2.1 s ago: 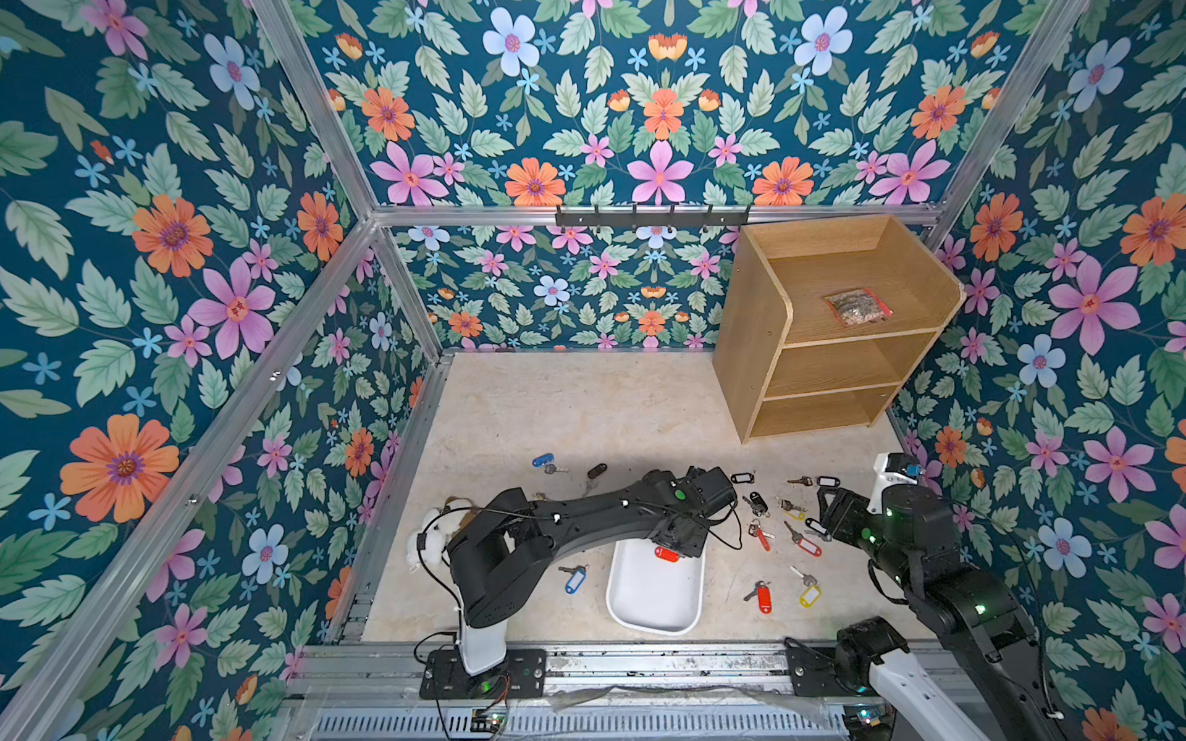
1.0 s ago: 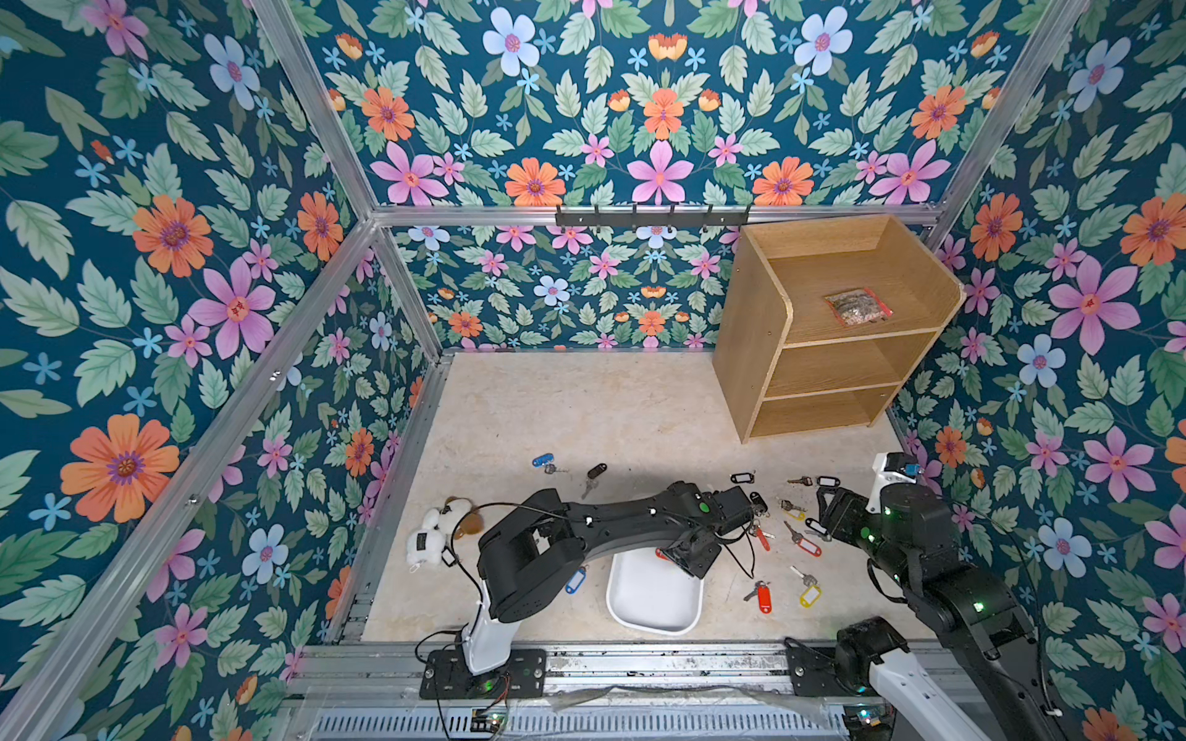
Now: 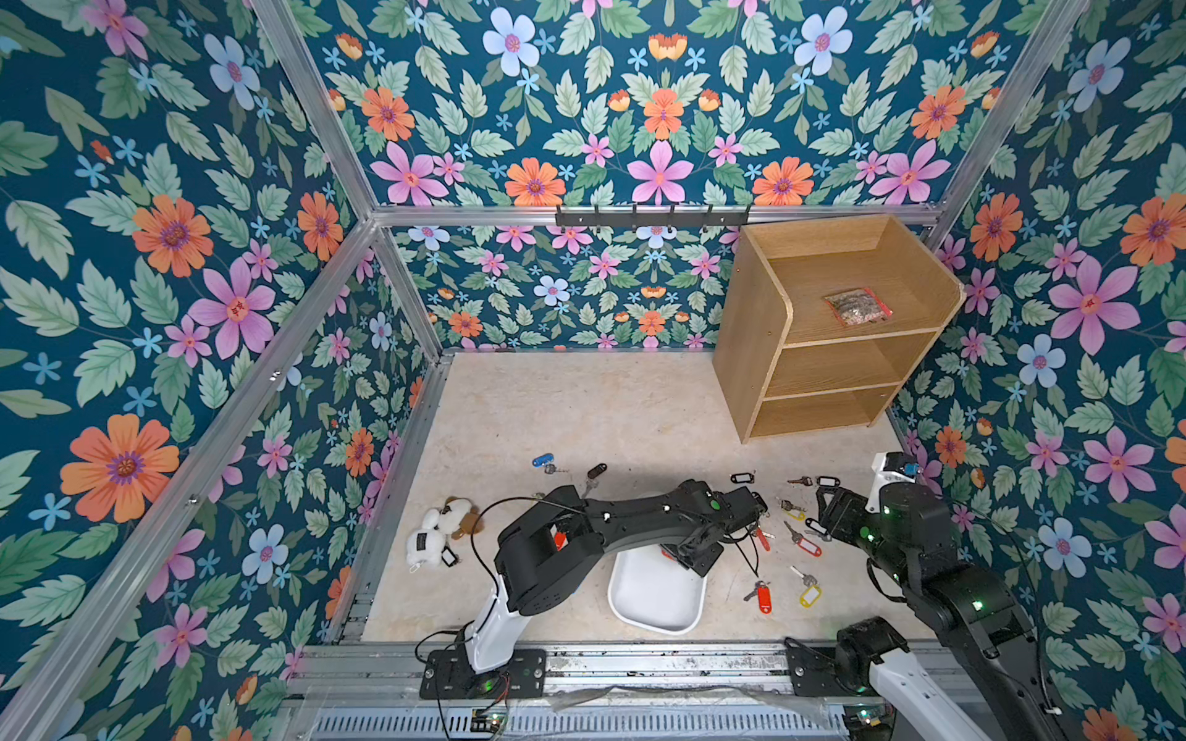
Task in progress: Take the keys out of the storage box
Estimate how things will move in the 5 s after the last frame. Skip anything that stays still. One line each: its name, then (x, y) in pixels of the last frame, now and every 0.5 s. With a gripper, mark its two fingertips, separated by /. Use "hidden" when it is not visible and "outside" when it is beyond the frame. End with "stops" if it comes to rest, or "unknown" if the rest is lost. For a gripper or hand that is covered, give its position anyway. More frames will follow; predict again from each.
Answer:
key with red label tag: (673, 554) hidden hidden (504, 495) (502, 495) hidden hidden (500, 495) stops
robot's left gripper: (684, 557)/(685, 558) (683, 541)/(686, 542) (635, 518)/(637, 518) (536, 483)/(538, 482) (500, 486)/(513, 481) (523, 472)/(549, 463) (638, 497)/(661, 502) (670, 520)/(690, 531) (668, 537)/(684, 547) (676, 543)/(677, 543) (674, 511)/(677, 512)

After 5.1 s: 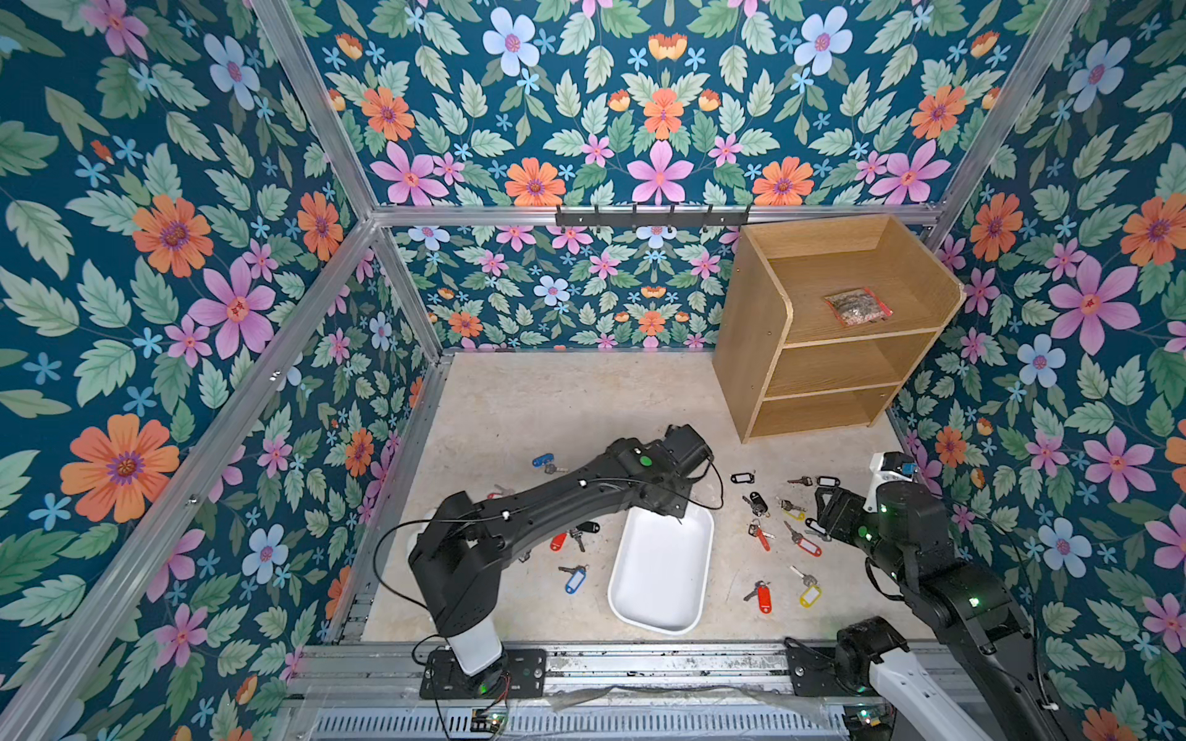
white storage box: (662, 561) (662, 561) (662, 561) (662, 561) (662, 561) (662, 561) (662, 561) (662, 561) (662, 561) (667, 563) (678, 533)
robot's left gripper: (664, 496)/(666, 497) (536, 443)/(538, 443) (512, 450)/(514, 449) (495, 443)/(521, 430) (509, 433)/(535, 422) (564, 556)/(590, 546) (588, 569)/(617, 560) (602, 579)/(633, 571) (605, 593)/(636, 585) (612, 595)/(623, 593) (608, 571)/(618, 569)
robot's right gripper: (817, 491)/(846, 503) (818, 491)/(847, 503) (821, 490)/(850, 503) (814, 487)/(852, 503) (787, 476)/(826, 491) (770, 500)/(801, 510) (706, 535)/(743, 533) (696, 515)/(723, 510) (696, 512)/(715, 508) (714, 521)/(715, 520) (714, 537)/(739, 535)

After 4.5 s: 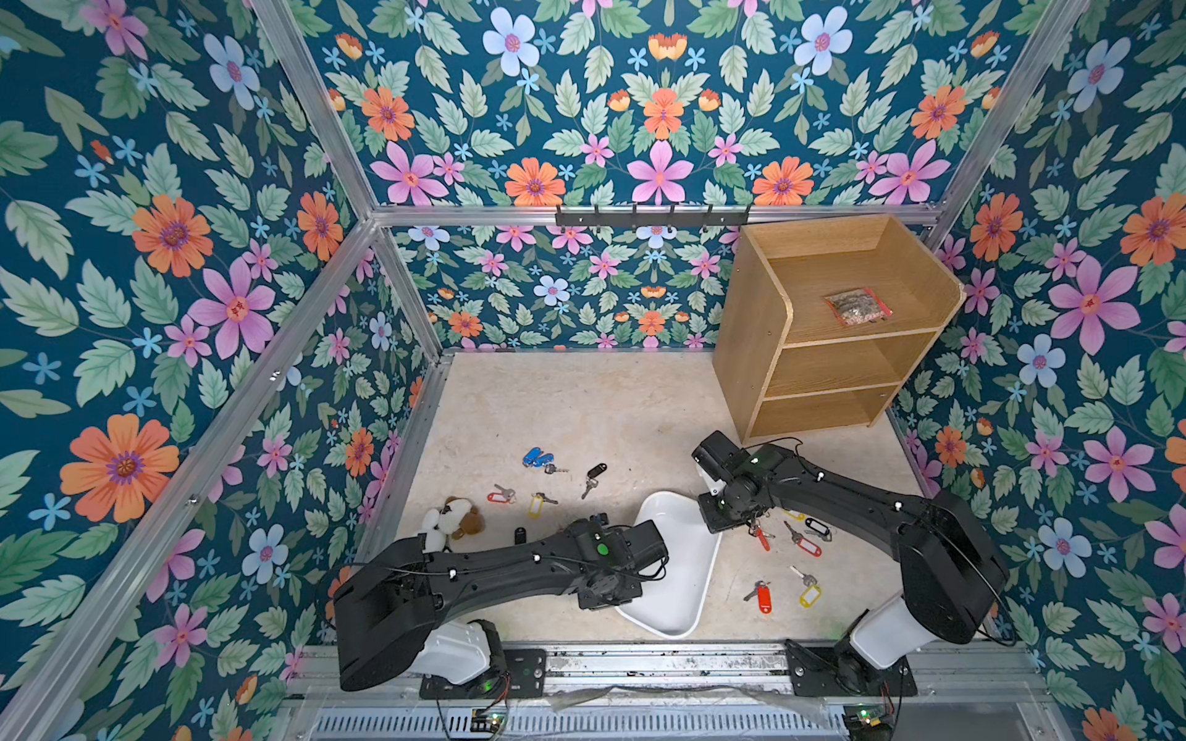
white storage box: (667, 563) (679, 531) (685, 511) (683, 515) (686, 515) (694, 520) (709, 535) (679, 533) (664, 532) stops
key with orange-red tag: (760, 535) hidden hidden hidden (760, 535) (768, 539) (789, 548) stops
robot's left gripper: (611, 596)/(622, 593) (608, 567)/(618, 565) (628, 519)/(633, 521) (591, 507)/(638, 518) (616, 548)/(645, 535) (630, 560)/(654, 549) (634, 546)/(638, 545) (603, 525)/(607, 526) (594, 501)/(614, 512) (575, 454)/(619, 469) (464, 456)/(519, 445)
robot's right gripper: (714, 522)/(717, 522) (714, 538)/(741, 537) (732, 534)/(761, 538) (737, 536)/(767, 541) (744, 521)/(774, 525) (760, 520)/(790, 524) (759, 518)/(789, 523) (759, 519)/(789, 523) (758, 519)/(789, 523) (764, 499)/(796, 504) (790, 451)/(842, 455)

